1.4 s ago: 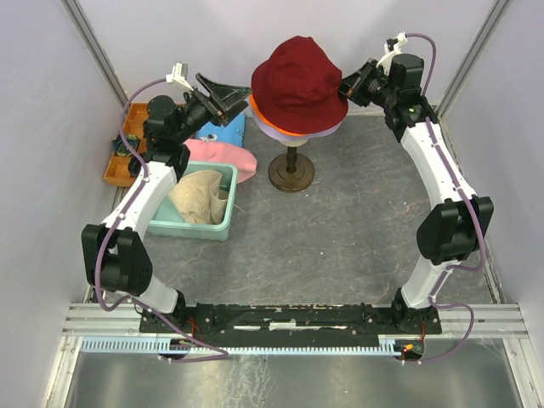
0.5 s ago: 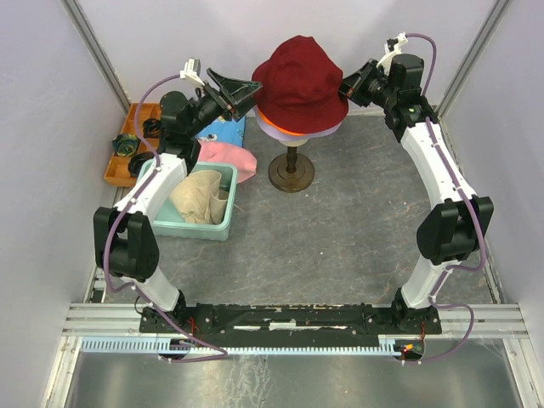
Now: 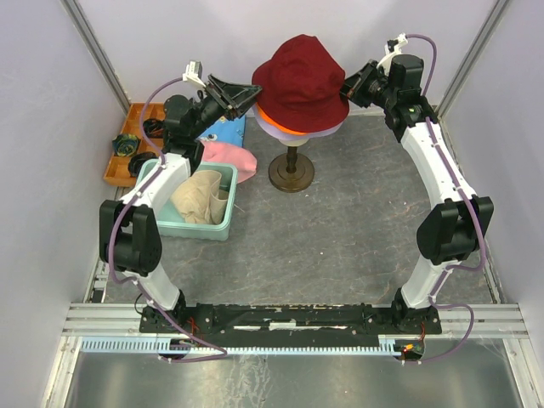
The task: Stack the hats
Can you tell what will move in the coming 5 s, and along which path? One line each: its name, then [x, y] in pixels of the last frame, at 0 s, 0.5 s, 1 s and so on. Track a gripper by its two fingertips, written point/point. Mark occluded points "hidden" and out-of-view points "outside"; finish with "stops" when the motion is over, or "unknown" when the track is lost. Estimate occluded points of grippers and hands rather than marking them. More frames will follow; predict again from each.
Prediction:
wooden hat stand: [292, 140] [293, 140] [293, 140] [294, 140] [295, 139] [296, 139] [298, 139] [301, 139] stops
robot's left gripper: [262, 93]/[262, 88] [261, 94]/[261, 94] [256, 100]/[256, 100] [259, 97]/[259, 97] [262, 93]/[262, 93] [261, 100]/[261, 100] [266, 103]/[266, 103] [269, 106]/[269, 106] [284, 147]/[285, 145] [268, 145]/[270, 139] [266, 132]/[268, 125]
robot's right gripper: [333, 89]/[333, 89] [332, 90]/[332, 90] [332, 90]/[332, 90] [338, 87]/[337, 88] [356, 73]/[352, 78] [356, 82]/[354, 86] [356, 84]/[354, 88] [357, 87]/[355, 90] [361, 96]/[360, 105] [361, 124]/[361, 135] [356, 131]/[355, 142]

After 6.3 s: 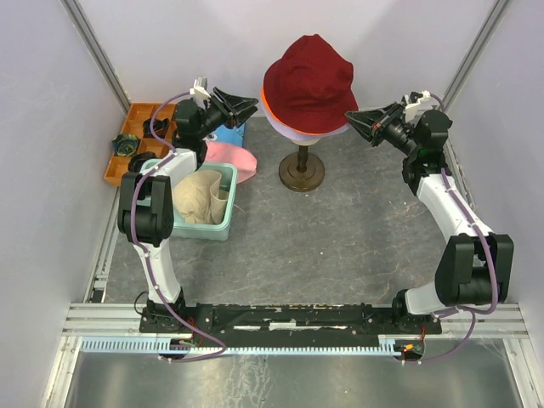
robot's left gripper: [256, 108]/[257, 101] [247, 99]/[246, 91] [248, 56]/[245, 48] [259, 71]/[257, 60] [267, 82]/[267, 70] [275, 82]/[275, 71] [277, 80]/[277, 73] [280, 74]/[280, 74] [274, 86]/[274, 86] [267, 99]/[267, 99] [267, 101]/[267, 101]
robot's right gripper: [346, 115]/[346, 115] [355, 101]/[355, 101] [355, 97]/[355, 97] [355, 97]/[355, 97] [355, 97]/[355, 97] [356, 97]/[356, 97] [356, 97]/[356, 97] [356, 98]/[356, 98] [355, 97]/[355, 97] [352, 97]/[352, 97] [350, 98]/[350, 98]

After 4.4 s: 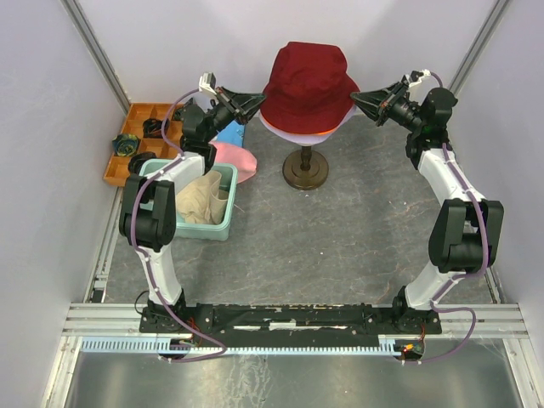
beige bucket hat: [198, 197] [198, 197] [198, 197] [198, 197] [198, 197] [198, 197] [198, 197] [198, 197] [198, 197] [198, 197] [207, 179]
robot's left gripper: [267, 98]/[267, 98] [266, 101]/[266, 101] [267, 102]/[267, 102] [268, 99]/[268, 99] [272, 122]/[272, 120] [251, 120]/[252, 116] [213, 133]/[219, 125] [197, 168]/[207, 160] [203, 188]/[218, 182] [203, 195]/[218, 190] [205, 188]/[205, 188]
robot's right gripper: [352, 97]/[352, 97] [350, 97]/[350, 97] [350, 100]/[350, 100] [351, 98]/[351, 99] [356, 96]/[354, 106] [358, 95]/[357, 113] [369, 119]/[372, 137] [368, 128]/[371, 145] [368, 129]/[371, 145] [368, 128]/[371, 145] [370, 123]/[372, 140]

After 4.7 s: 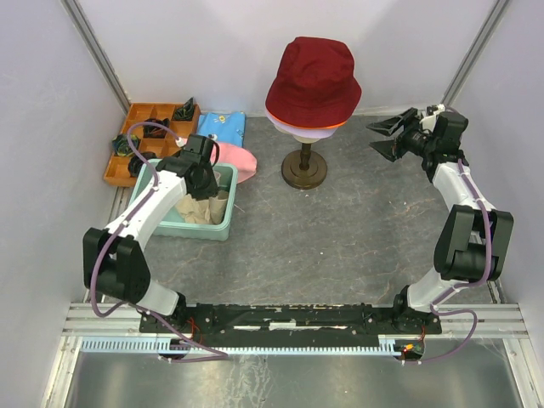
beige bucket hat: [198, 197] [216, 160] [234, 124] [244, 98] [246, 103] [216, 120] [217, 119] [225, 120] [231, 122] [231, 116] [232, 111]
robot's left gripper: [209, 196]/[213, 195] [193, 130]/[193, 130] [213, 92]/[213, 92] [231, 80]/[231, 80] [235, 104]/[235, 104] [204, 98]/[204, 98] [207, 84]/[207, 84] [216, 84]/[216, 84] [218, 86]/[218, 86] [225, 84]/[225, 84] [208, 85]/[208, 85]
robot's right gripper: [369, 126]/[371, 143] [378, 103]/[381, 119] [380, 64]/[383, 77] [322, 59]/[329, 66] [287, 81]/[298, 89] [279, 86]/[289, 96] [274, 85]/[276, 106] [277, 76]/[272, 103] [275, 78]/[269, 107] [264, 88]/[259, 117] [264, 88]/[259, 113]

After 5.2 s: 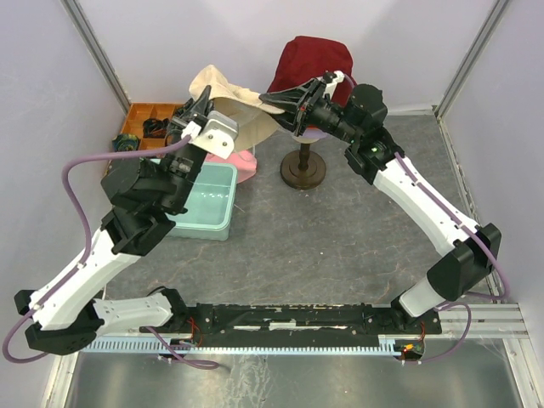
beige bucket hat: [235, 110] [237, 100] [223, 63] [253, 41] [279, 22] [284, 15] [286, 12] [286, 8] [291, 2] [307, 6] [310, 25]
robot's left gripper: [214, 87]/[214, 87] [204, 96]/[212, 99] [167, 108]/[201, 114] [198, 118]/[225, 122] [232, 104]/[252, 104] [237, 93]/[254, 93] [247, 77]/[260, 77] [260, 44]/[268, 46] [272, 20]/[281, 22] [269, 19]/[280, 19] [264, 35]/[274, 35]
robot's right gripper: [261, 97]/[260, 103] [259, 73]/[259, 73] [251, 22]/[251, 22] outside outside outside outside outside outside outside [329, 21]/[329, 21]

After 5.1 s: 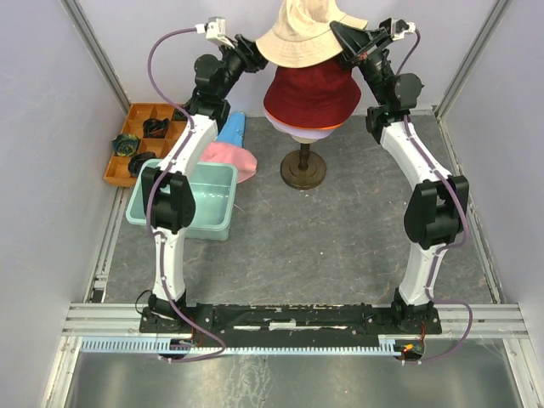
beige bucket hat: [309, 27] [313, 52] [313, 64] stops
robot's left gripper: [264, 42]/[274, 41] [257, 59]/[267, 59] [250, 66]/[261, 66] [251, 68]/[262, 68] [250, 74]/[260, 74] [243, 76]/[254, 77] [244, 79]/[254, 79] [245, 88]/[260, 87] [262, 95]/[269, 89] [265, 94]/[270, 85] [268, 85]/[269, 76]
robot's right gripper: [329, 24]/[329, 24] [334, 51]/[334, 51] [333, 81]/[333, 81] [350, 84]/[346, 89] [360, 97]/[356, 104] [374, 79]/[367, 87] [364, 65]/[356, 73] [356, 69]/[356, 69] stops

